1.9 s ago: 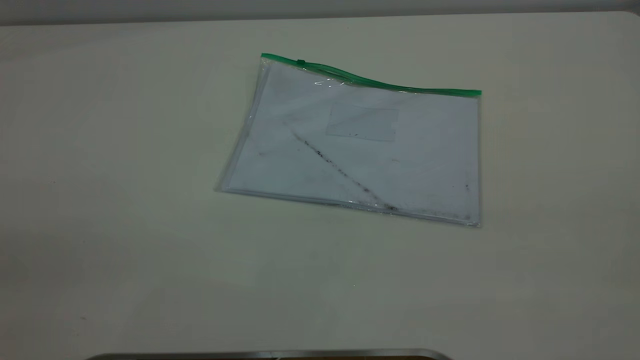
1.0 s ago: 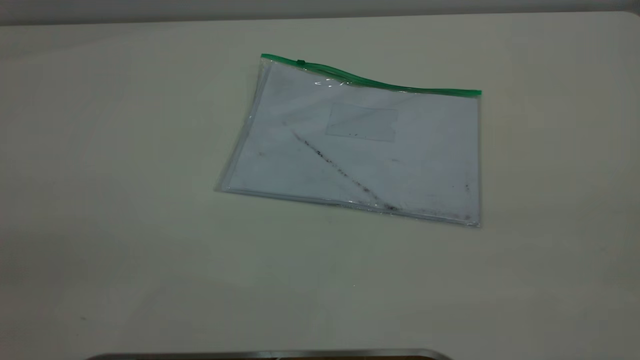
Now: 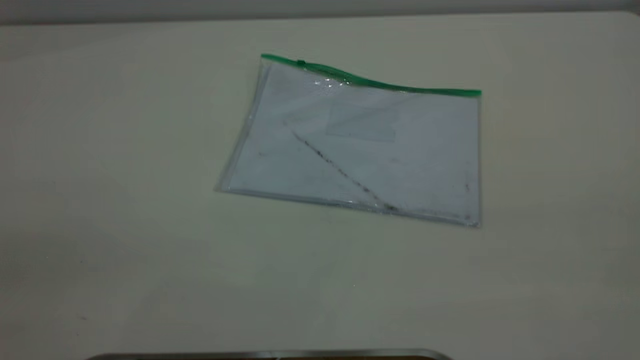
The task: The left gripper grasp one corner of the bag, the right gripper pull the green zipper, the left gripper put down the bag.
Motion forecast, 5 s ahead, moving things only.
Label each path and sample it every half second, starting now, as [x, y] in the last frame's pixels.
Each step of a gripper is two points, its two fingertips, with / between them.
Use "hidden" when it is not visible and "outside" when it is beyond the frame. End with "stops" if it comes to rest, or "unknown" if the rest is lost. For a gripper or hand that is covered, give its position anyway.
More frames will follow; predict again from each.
robot's left gripper: outside outside outside outside [177, 13]/[206, 7] [200, 77]/[220, 76] [227, 75]/[244, 73] [251, 90]/[267, 87] [266, 91]/[282, 85] [277, 87]/[284, 83] [283, 84]/[284, 84]

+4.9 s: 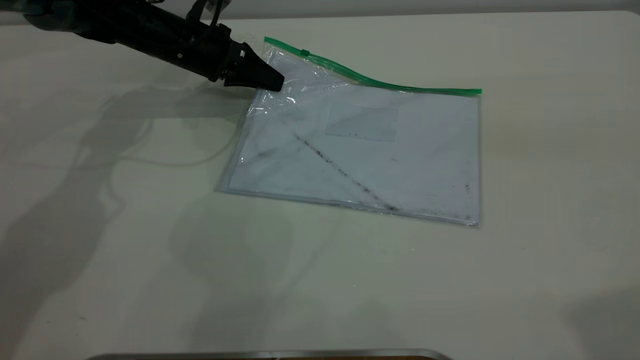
clear plastic bag with green zipper: [360, 139] [323, 118] [347, 117] [366, 115] [357, 113] [315, 142] [307, 154] [342, 167] [378, 191] [398, 201] [406, 201]
robot's left gripper: [281, 86]/[282, 85] [265, 43]/[266, 44] [329, 35]/[329, 36] [331, 7]/[333, 8] [321, 22]/[322, 22] [292, 7]/[292, 8] [272, 43]/[271, 45] [331, 41]/[330, 44] [368, 79]/[366, 82] [378, 74]/[377, 78] [385, 75]/[384, 78]
robot's right gripper: outside outside [567, 20]/[618, 2] [548, 28]/[596, 11] [547, 28]/[596, 10] [547, 28]/[596, 10] [514, 23]/[560, 1] [439, 38]/[480, 11] [424, 78]/[461, 51] [407, 89]/[441, 63] [398, 87]/[428, 64]

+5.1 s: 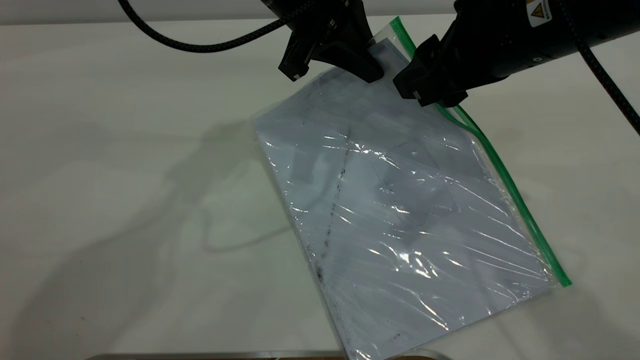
clear plastic bag with green zipper: [407, 201] [407, 202] [408, 202] [404, 196] [400, 191] [397, 186] [392, 168] [384, 162] [380, 159] [371, 175] [361, 193]
robot's left gripper: [386, 75]/[384, 78] [386, 75]/[385, 78] [387, 75]/[385, 79] [390, 65]/[388, 69] [386, 61]/[384, 64] [372, 50]/[370, 53] [352, 35]/[351, 38] [325, 37]/[324, 41] [315, 43]/[314, 47] [310, 36]/[306, 49] outside/[304, 3]
robot's right gripper: [398, 87]/[428, 64] [408, 79]/[418, 72] [420, 85]/[423, 82] [431, 95]/[434, 92] [444, 104]/[446, 102] [455, 113]/[457, 112] [486, 136]/[488, 134] [527, 162]/[529, 160] [553, 177]/[555, 175] [552, 186]/[567, 173] [530, 168]/[561, 142]

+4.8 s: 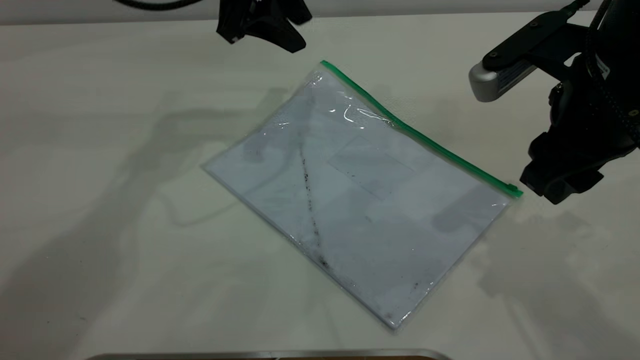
robot's left gripper: [310, 22]/[303, 50] outside outside outside outside outside outside outside outside outside outside
robot's right gripper: [544, 192]/[573, 166] [507, 62]/[542, 36] outside outside outside outside outside outside outside outside outside

